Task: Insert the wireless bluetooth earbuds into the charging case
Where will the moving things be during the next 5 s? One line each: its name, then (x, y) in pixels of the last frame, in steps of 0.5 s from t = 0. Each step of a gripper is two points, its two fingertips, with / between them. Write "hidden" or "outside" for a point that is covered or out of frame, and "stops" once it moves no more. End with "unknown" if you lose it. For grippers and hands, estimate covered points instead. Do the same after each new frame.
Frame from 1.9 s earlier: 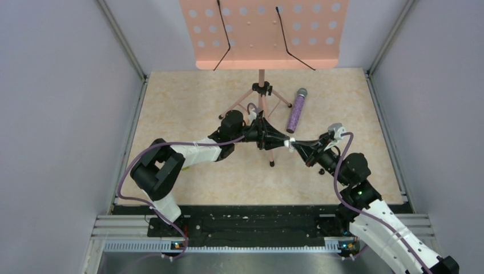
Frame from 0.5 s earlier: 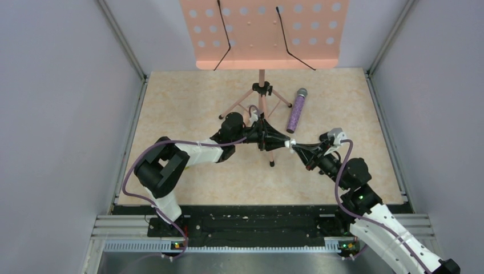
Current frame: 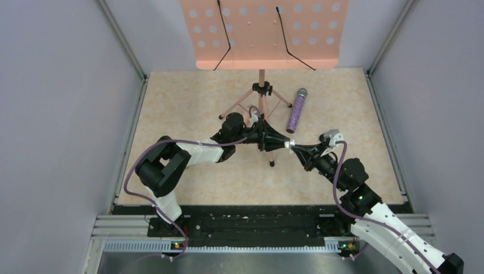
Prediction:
robot's right gripper: (292, 146)/(293, 146) (291, 147)/(294, 145) (287, 150)/(298, 143) (296, 138)/(301, 136) (291, 145)/(294, 145) (286, 146)/(288, 145) (287, 145)/(288, 145) (287, 146)/(288, 146) (287, 147)/(288, 147) (288, 145)/(290, 144) (285, 143)/(289, 142)

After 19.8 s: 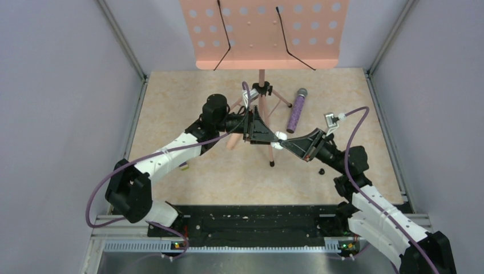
white earbud charging case: (278, 140) (284, 144) (289, 148) (288, 151) (285, 151) stops
black earbud charging case: hidden hidden hidden hidden hidden hidden hidden hidden (317, 150) (312, 156) (309, 158)
robot's left gripper: (275, 142)/(278, 139) (263, 140)/(271, 139) (241, 138)/(254, 136) (236, 135)/(249, 132) (238, 136)/(251, 133) (250, 160)/(266, 164) (268, 170)/(284, 178) (268, 169)/(285, 178) (268, 168)/(286, 174) (283, 163)/(300, 167) (294, 160)/(308, 162)
robot's right gripper: (281, 141)/(281, 140) (294, 139)/(295, 140) (299, 148)/(300, 149) (285, 149)/(286, 149) (281, 146)/(290, 150) (317, 136)/(330, 143) (322, 135)/(333, 142) (325, 132)/(331, 137) (315, 144)/(321, 148) (310, 150)/(315, 154) (307, 151)/(312, 156)

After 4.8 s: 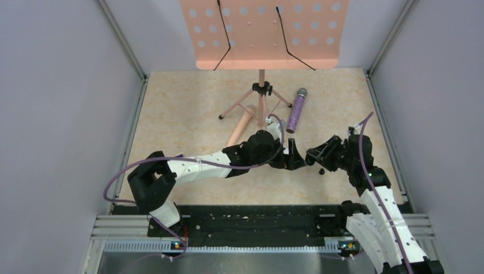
black earbud charging case: (310, 159) (308, 158) (306, 156) (301, 153) (295, 146) (294, 141) (295, 140) (293, 143) (292, 146) (294, 150) (311, 163)
robot's left gripper: (290, 161)/(306, 163) (298, 160)/(310, 162) (303, 159)/(308, 159) (297, 161)/(300, 161) (293, 151)/(295, 150) (292, 146)/(293, 146) (293, 147)/(294, 146) (289, 146)/(292, 144) (286, 144)/(289, 143) (276, 143)/(284, 145) (267, 145)/(277, 148)
robot's right gripper: (308, 152)/(313, 157) (306, 151)/(310, 156) (304, 150)/(308, 155) (301, 144)/(311, 154) (299, 137)/(304, 143) (297, 138)/(299, 141) (297, 136)/(298, 137) (295, 140)/(295, 141) (293, 143)/(294, 143) (296, 146)/(296, 147) (314, 162)/(316, 163)

